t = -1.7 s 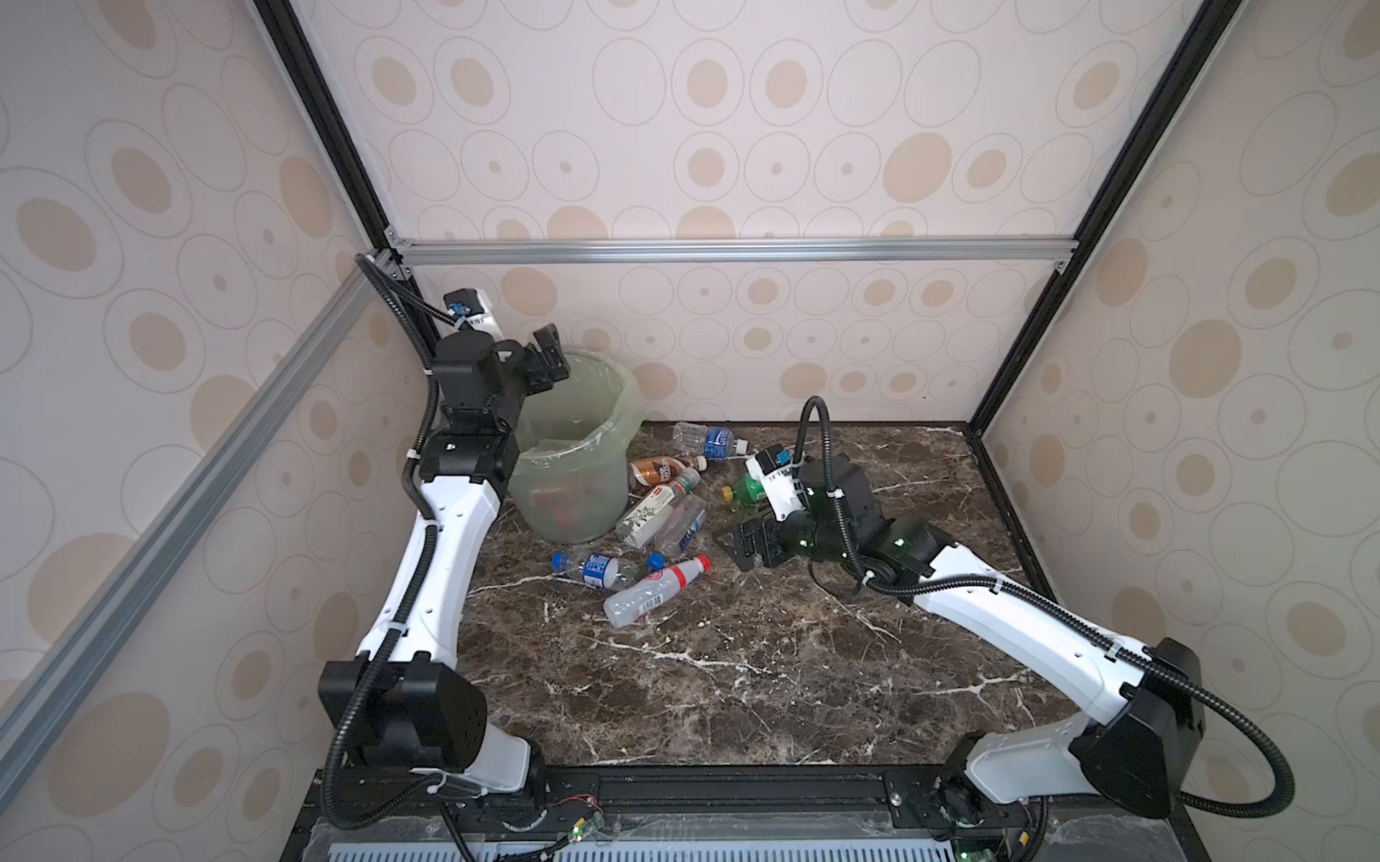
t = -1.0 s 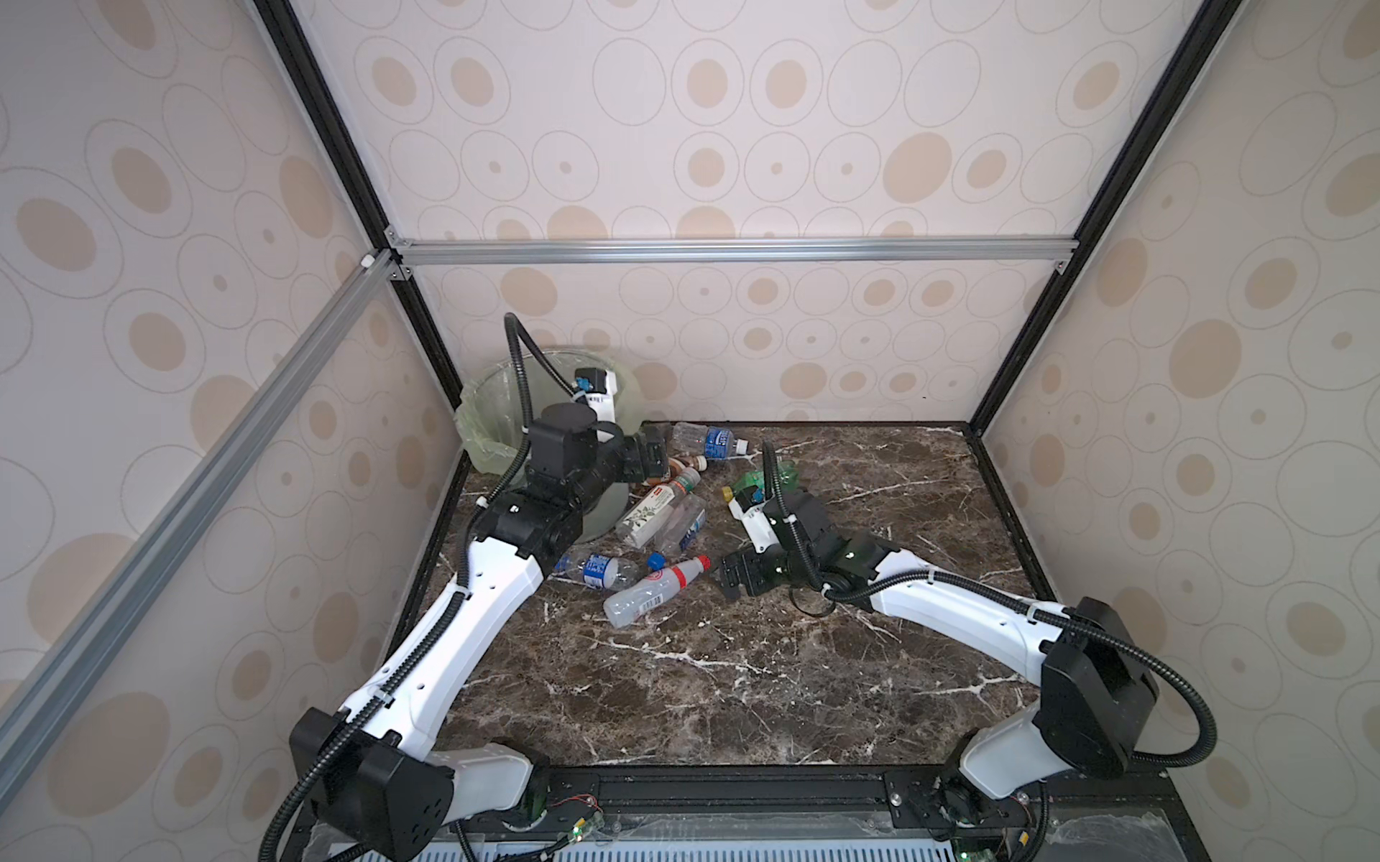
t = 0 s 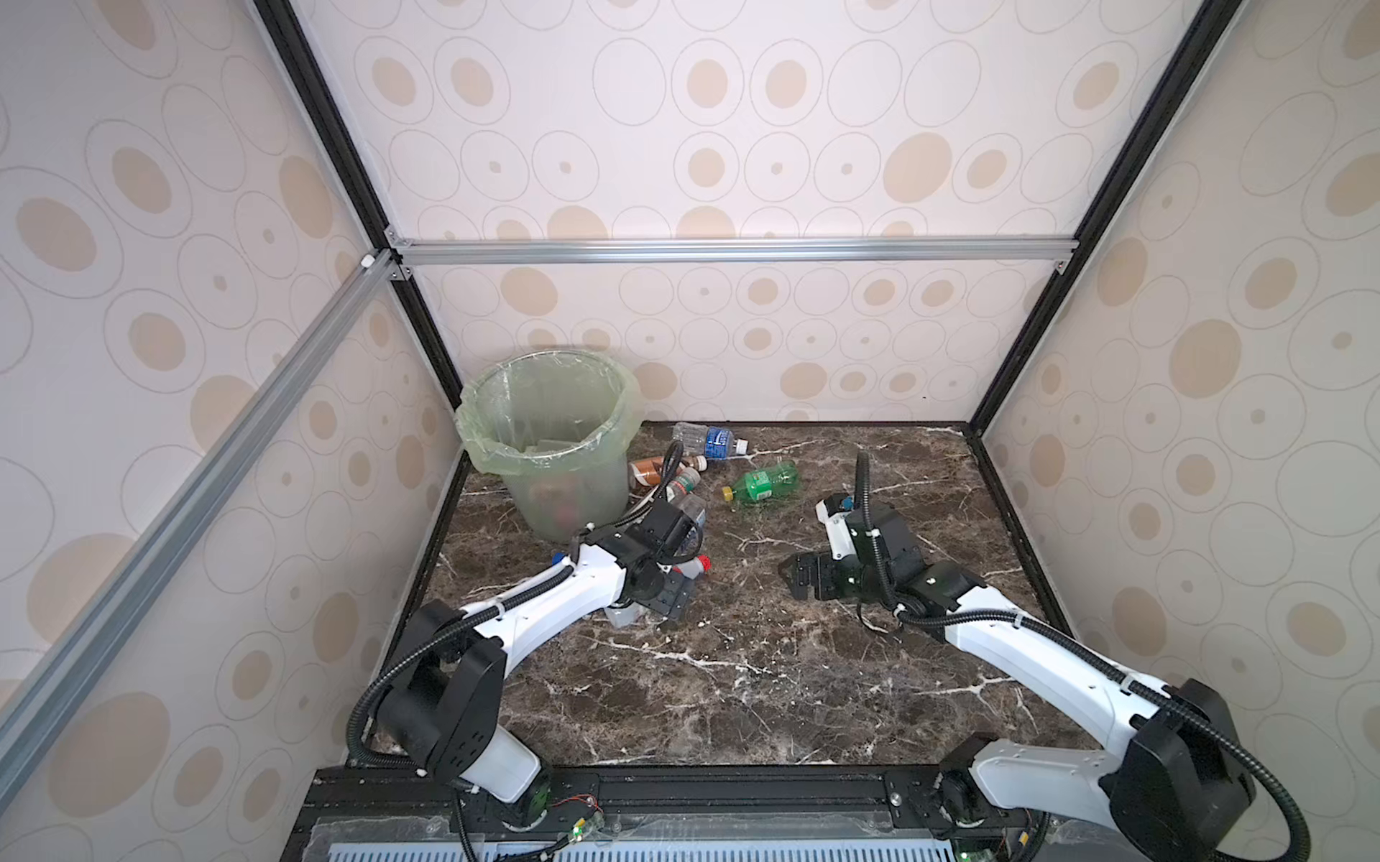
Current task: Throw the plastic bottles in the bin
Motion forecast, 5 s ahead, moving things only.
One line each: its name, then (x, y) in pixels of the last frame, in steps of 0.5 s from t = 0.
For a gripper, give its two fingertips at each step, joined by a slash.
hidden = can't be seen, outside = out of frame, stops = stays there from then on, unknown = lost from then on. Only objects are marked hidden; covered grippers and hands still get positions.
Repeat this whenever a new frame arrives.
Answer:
clear bottle with red cap: (653, 590) (658, 593) (664, 595) (673, 595) (697, 525) (677, 383) (578, 274) (509, 215) hidden (552, 448) hidden
robot's left gripper: (634, 580)/(677, 601) (636, 587)/(671, 607) (644, 594)/(674, 612) (662, 596)/(681, 608) (682, 539)/(705, 549) (666, 410)/(696, 418) (560, 289)/(603, 291) (480, 250)/(529, 247) (516, 366)/(579, 359) (535, 347)/(601, 340) (581, 405)/(635, 394)
robot's right gripper: (778, 568)/(825, 561) (772, 578)/(815, 568) (772, 580)/(816, 570) (773, 581)/(817, 570) (769, 561)/(810, 547) (735, 501)/(777, 479) (708, 467)/(750, 440) (698, 473)/(740, 446) (700, 472)/(743, 446) (698, 481)/(740, 456) (652, 555)/(690, 527)

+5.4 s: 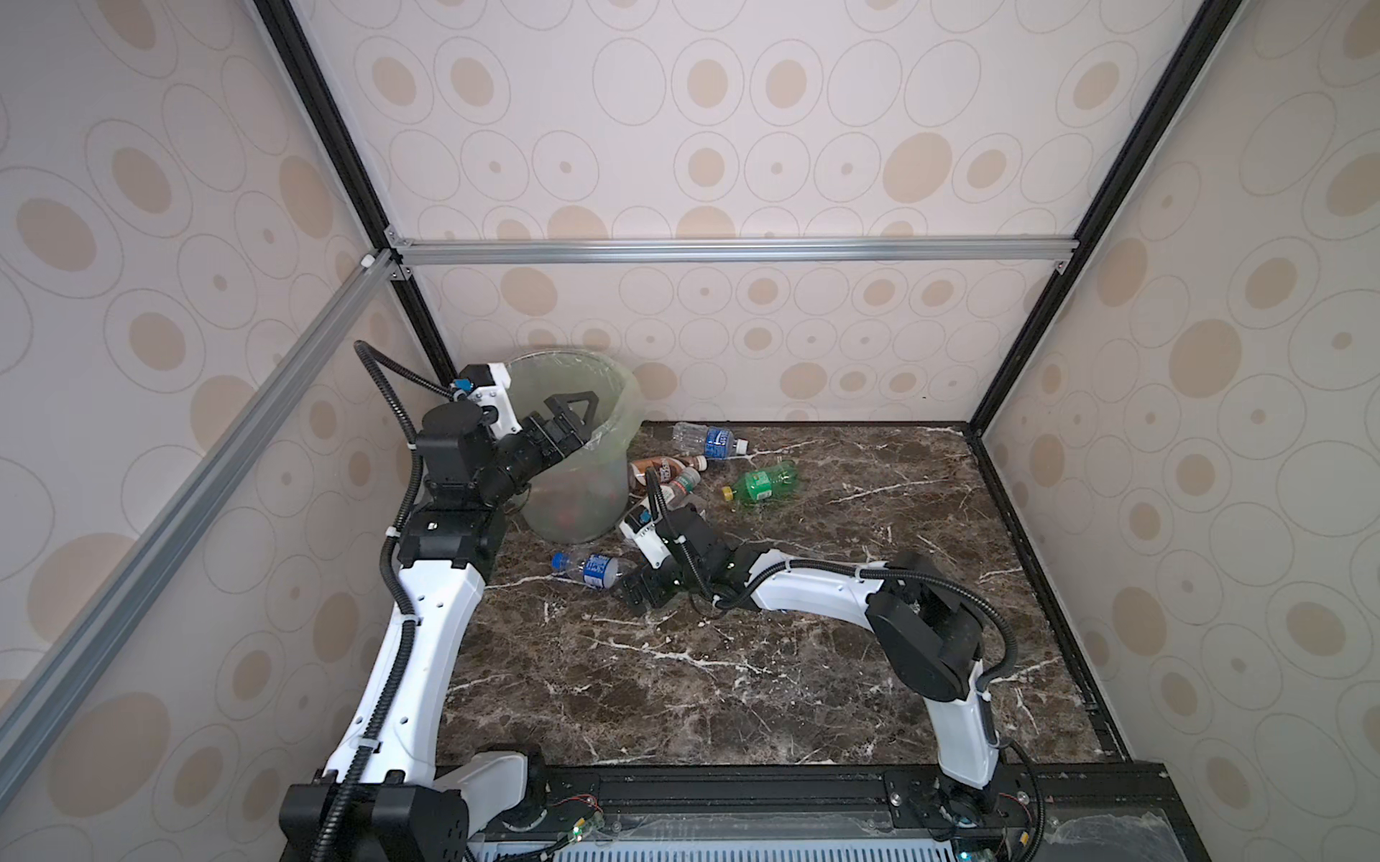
small bottle with blue label and blue cap: (597, 569) (597, 569) (598, 569) (603, 571) (615, 566) (645, 530) (689, 491) (707, 471) (716, 461) (727, 450) (720, 442)
robot's left gripper: (555, 423)/(593, 397) (544, 424)/(573, 396) (545, 431)/(572, 403) (547, 438)/(573, 409) (546, 447)/(573, 418) (584, 449)/(615, 425) (639, 457)/(672, 435) (690, 449)/(720, 432) (697, 447)/(723, 432) (707, 445)/(728, 434) (703, 433)/(724, 423)
robot's right gripper: (607, 589)/(643, 558) (587, 580)/(623, 552) (595, 584)/(625, 563) (599, 585)/(621, 569) (616, 589)/(639, 573) (644, 555)/(670, 537) (689, 509)/(718, 496) (702, 497)/(731, 485) (718, 481)/(748, 472) stops

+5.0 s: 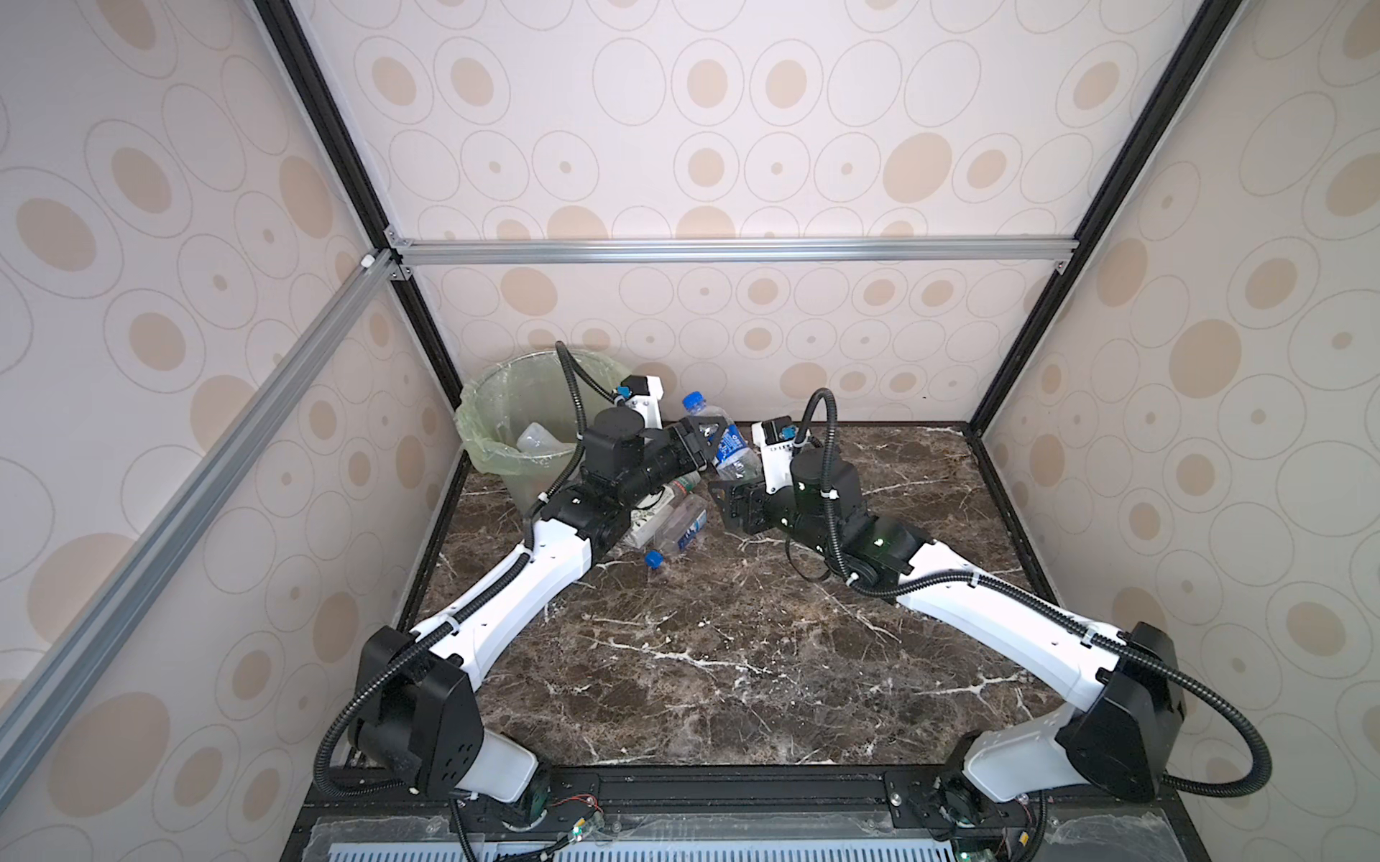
small bottle with blue label and blue cap: (720, 442) (681, 381) (582, 319) hidden hidden (552, 418) stops
robot's left gripper: (703, 433)/(724, 423) (653, 373)/(680, 365) (550, 309)/(588, 303) (511, 315)/(554, 308) (561, 343)/(625, 333) (613, 402)/(673, 398) (687, 482)/(740, 491) (676, 513)/(724, 526) (662, 517)/(709, 528) (670, 520)/(711, 529) (675, 524)/(711, 533)
robot's right gripper: (708, 482)/(752, 469) (715, 485)/(766, 466) (696, 473)/(746, 452) (689, 477)/(738, 455) (689, 479)/(738, 457) (741, 495)/(792, 481) (792, 539)/(844, 530) (797, 556)/(848, 546) stops

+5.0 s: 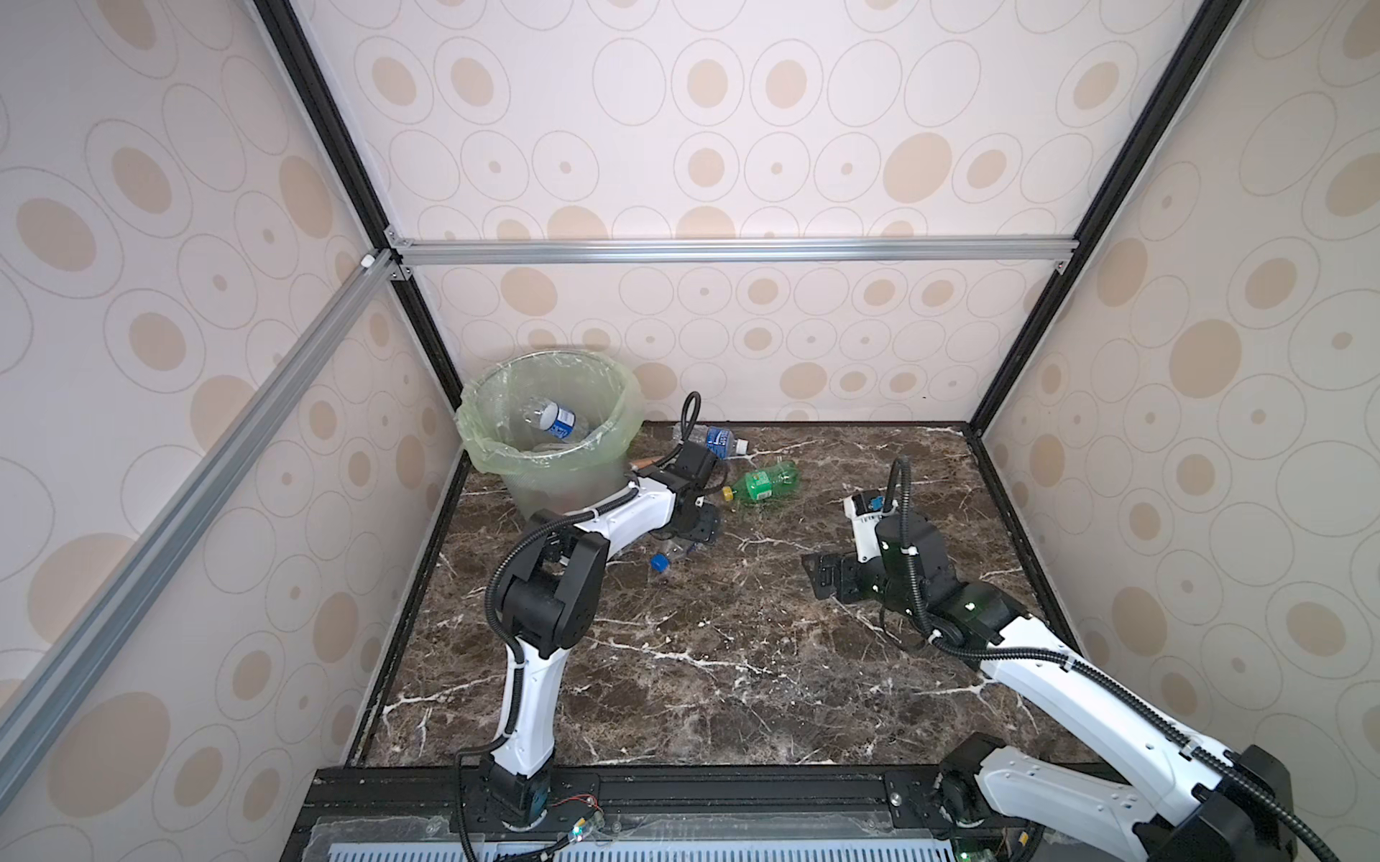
clear square bottle with blue cap: (681, 530) (690, 534) (703, 542) (728, 543) (753, 541) (776, 541) (776, 538) (776, 535) (775, 534) (762, 500) (703, 389)
robot's left gripper: (675, 524)/(711, 533) (687, 531)/(716, 538) (700, 537)/(724, 543) (717, 546)/(740, 551) (761, 538)/(783, 546) (773, 530)/(795, 540) (769, 524)/(798, 536) (759, 526)/(799, 541) (772, 529)/(794, 538) (758, 520)/(781, 529) (681, 370)/(714, 377)
robot's right gripper: (803, 558)/(854, 548) (804, 558)/(855, 549) (812, 549)/(861, 548) (800, 539)/(845, 546) (787, 503)/(825, 515) (779, 495)/(805, 505) (780, 492)/(798, 501) (782, 486)/(800, 495) (781, 485)/(802, 495) (809, 468)/(845, 483) (787, 491)/(826, 492)

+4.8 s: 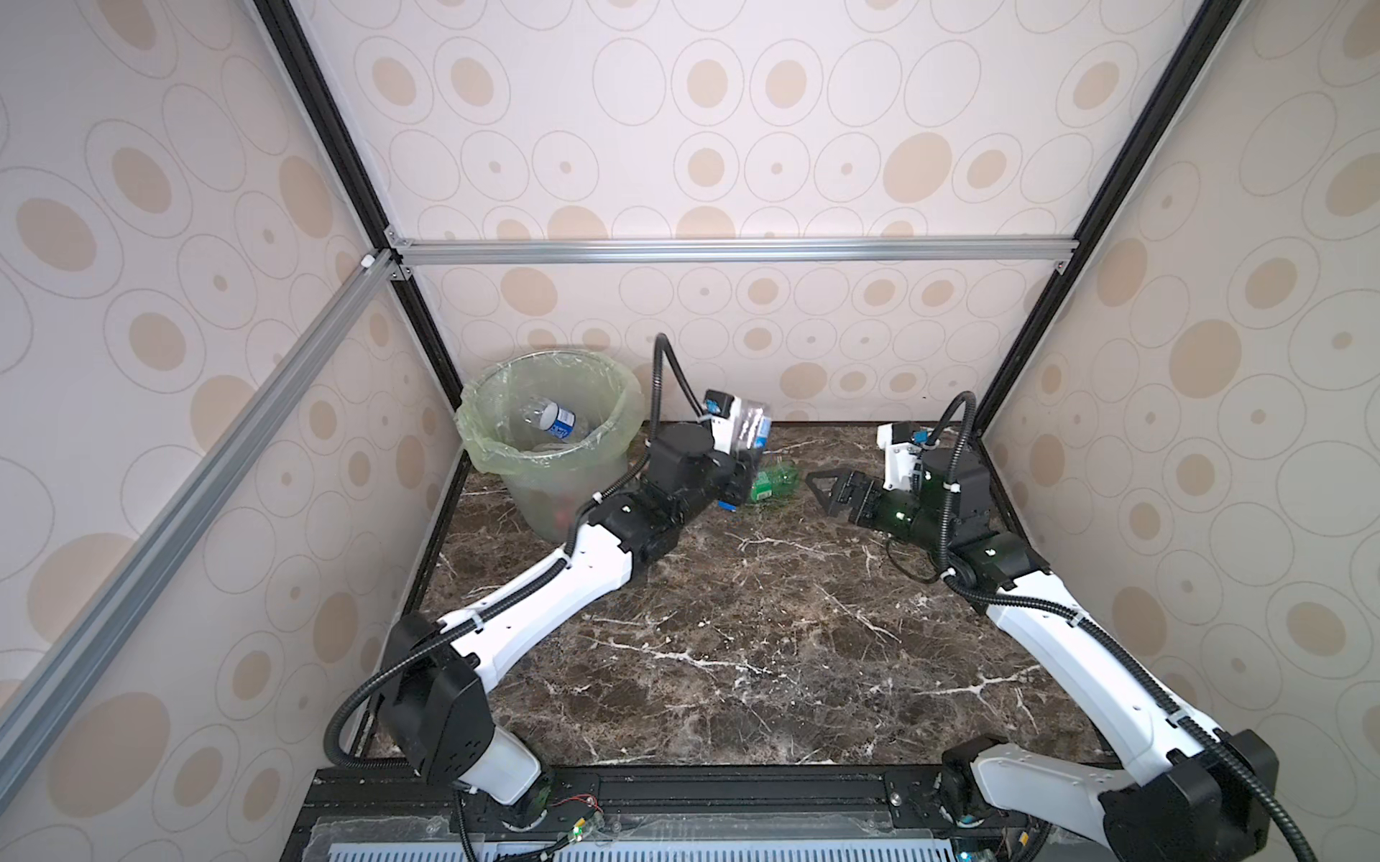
clear square bottle with blue cap: (744, 446) (640, 304) (546, 263) (555, 326) (565, 389) (571, 427) stops
white-label bottle with green neck band: hidden (651, 506) (651, 506) (651, 506) (651, 506) hidden hidden hidden hidden hidden (681, 524)
robot's left gripper: (728, 442)/(757, 451) (622, 305)/(661, 311) (533, 275)/(577, 274) (557, 366)/(615, 356) (636, 367)/(697, 372) (679, 466)/(729, 486) (656, 487)/(695, 513) (634, 483)/(673, 508) (630, 496)/(669, 522) (642, 506)/(677, 529) (656, 523)/(686, 543)
robot's right gripper: (809, 477)/(846, 486) (748, 500)/(789, 489) (737, 491)/(778, 479) (733, 493)/(772, 484) (742, 499)/(784, 490) (796, 519)/(840, 516) (791, 537)/(833, 535) stops

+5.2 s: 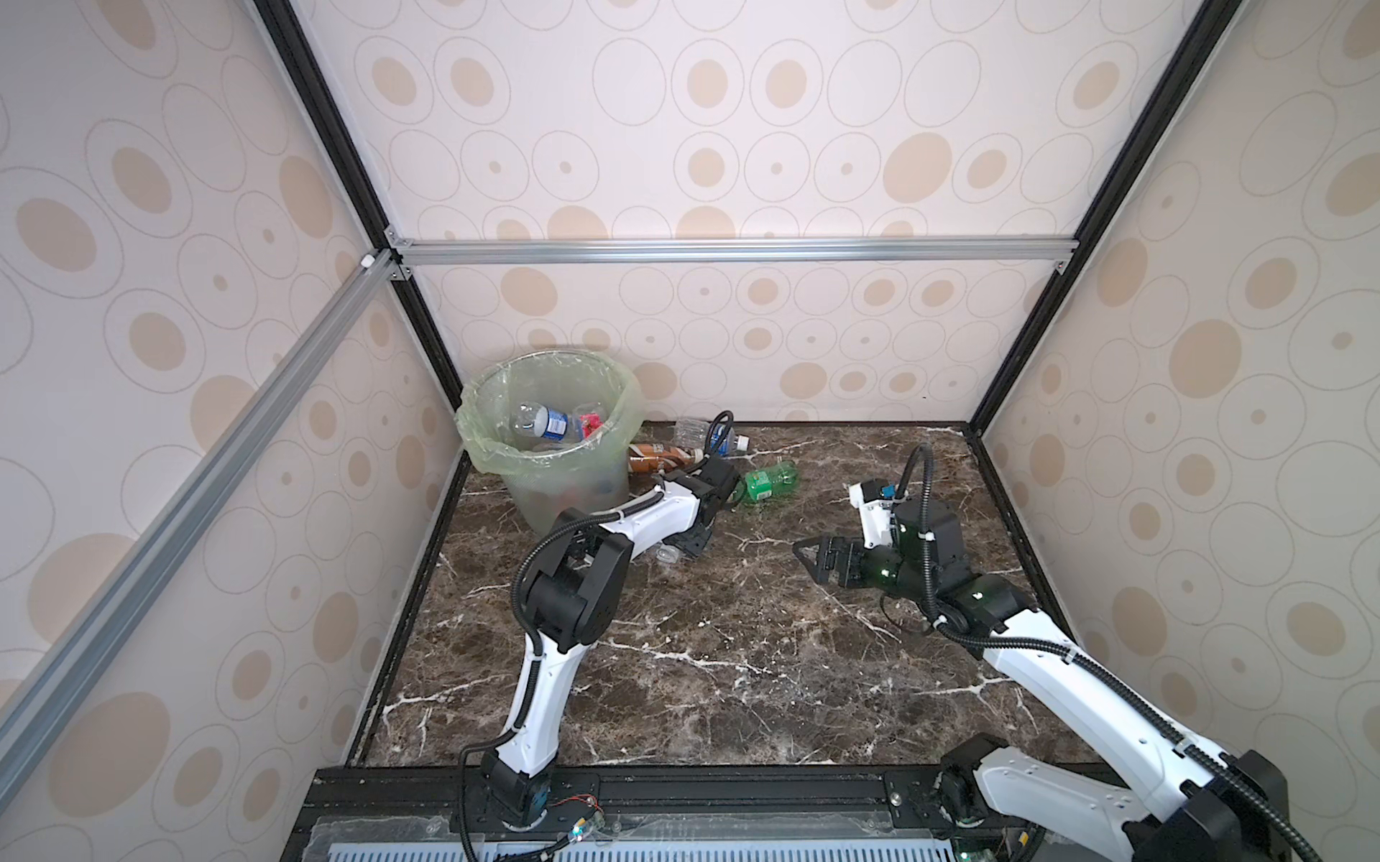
white-label bottle with green neck band: (681, 524) (691, 505) (699, 418) (632, 302) (538, 260) (537, 345) (562, 414) stops
robot's left gripper: (659, 526)/(686, 543) (673, 514)/(700, 528) (674, 442)/(706, 452) (607, 344)/(653, 351) (519, 284)/(573, 285) (530, 374)/(593, 369) (528, 310)/(604, 307) (644, 397)/(704, 407) (687, 420)/(731, 445) (655, 434)/(689, 464) (648, 438)/(676, 471)
robot's right gripper: (795, 547)/(836, 545) (797, 546)/(838, 544) (789, 510)/(828, 505) (734, 441)/(771, 426) (708, 434)/(746, 416) (706, 440)/(744, 424) (703, 449)/(741, 435) (751, 483)/(796, 473) (820, 504)/(868, 503) (795, 502)/(839, 501) (796, 493)/(839, 492)

